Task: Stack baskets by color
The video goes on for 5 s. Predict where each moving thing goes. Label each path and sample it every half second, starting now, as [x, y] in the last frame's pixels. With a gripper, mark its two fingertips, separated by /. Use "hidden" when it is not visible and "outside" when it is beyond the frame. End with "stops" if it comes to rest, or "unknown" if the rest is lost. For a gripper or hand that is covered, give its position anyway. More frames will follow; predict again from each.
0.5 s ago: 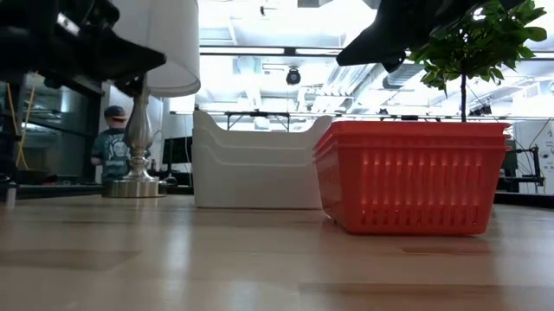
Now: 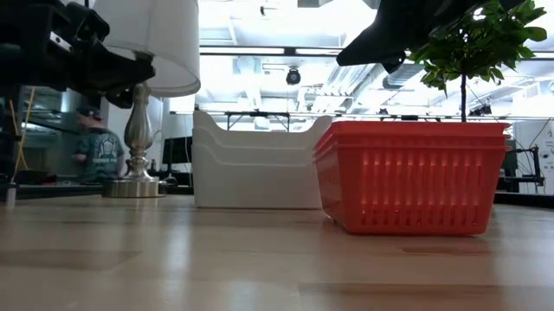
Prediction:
robot's left gripper: [154, 71]/[154, 71] [133, 59]/[133, 59] stops
robot's right gripper: [337, 60]/[337, 60] [337, 60]/[337, 60] [339, 63]/[339, 63] [390, 68]/[390, 68] [410, 64]/[410, 64] [415, 89]/[415, 89] [420, 114]/[420, 114] stops

